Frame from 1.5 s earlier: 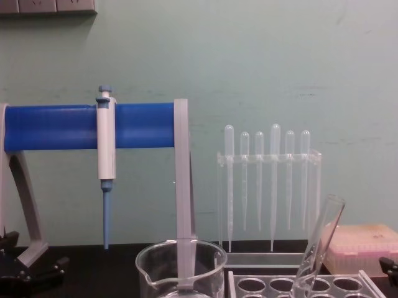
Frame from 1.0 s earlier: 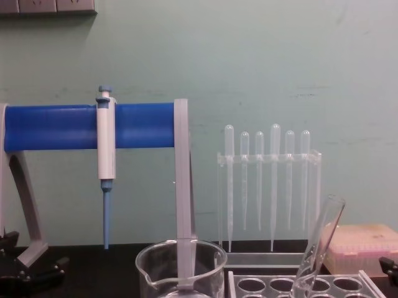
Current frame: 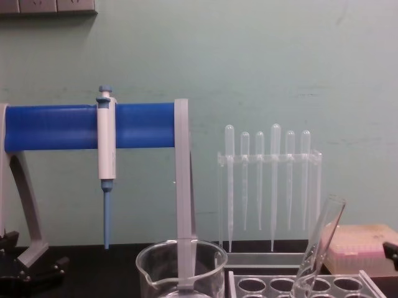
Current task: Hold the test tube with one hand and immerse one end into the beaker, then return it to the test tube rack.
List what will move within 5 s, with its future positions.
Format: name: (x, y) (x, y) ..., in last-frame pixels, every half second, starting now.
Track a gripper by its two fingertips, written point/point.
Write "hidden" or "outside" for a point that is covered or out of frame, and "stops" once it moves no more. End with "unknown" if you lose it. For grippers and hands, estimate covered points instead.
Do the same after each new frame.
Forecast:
glass test tube: (308, 273) (308, 273) (308, 273) (308, 273) (308, 273) (308, 273) (308, 274) (308, 274) (306, 258) (314, 212) (317, 178)
robot's right gripper: (390, 251)/outside outside (382, 268)/outside (325, 261)/(359, 240) (298, 248)/(334, 229) (299, 247)/(332, 230) (308, 242)/(325, 233) (315, 240)/(323, 236) (312, 219)/(320, 215) (316, 168)/(322, 165) (322, 130)/(327, 127)

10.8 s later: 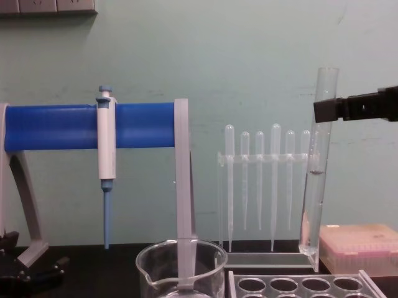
glass test tube: (318, 161) (318, 161) (306, 153) (238, 118) (201, 168) (184, 223) (184, 255) (186, 259) stops
robot's right gripper: (321, 115)/(326, 113) (321, 115)/(326, 113) (320, 113)/(325, 111) (243, 68)/(248, 67) (188, 118)/(194, 115) (178, 187)/(185, 180) (179, 226)/(185, 218) stops

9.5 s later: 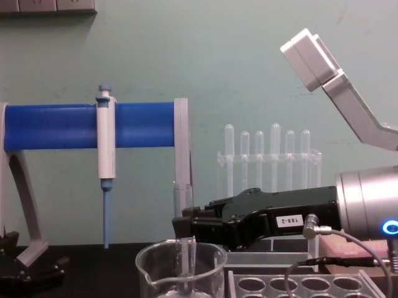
glass test tube: (186, 259) (186, 259) (186, 259) (186, 259) (182, 226) (204, 175) (253, 156) (291, 189) (301, 225) (300, 247) (298, 264)
robot's right gripper: (181, 227)/(187, 220) (181, 227)/(187, 220) (181, 227)/(187, 220) (181, 227)/(187, 220) (179, 194)/(186, 187) (196, 132)/(203, 126) (253, 100)/(259, 95) (304, 151)/(309, 145) (301, 183)/(307, 176) (301, 209)/(306, 202) (298, 228)/(304, 221)

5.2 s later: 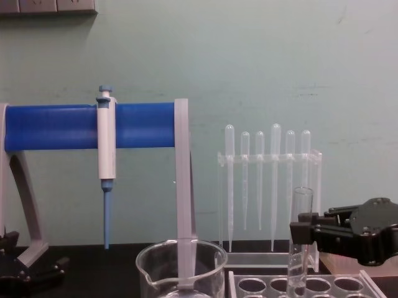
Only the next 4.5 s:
glass test tube: (297, 269) (297, 269) (299, 276) stops
robot's right gripper: (298, 233)/(303, 226) (297, 234)/(303, 226) (289, 241)/(306, 218) (292, 178)/(320, 151) (357, 146)/outside (396, 210)/outside (392, 220)/outside stops

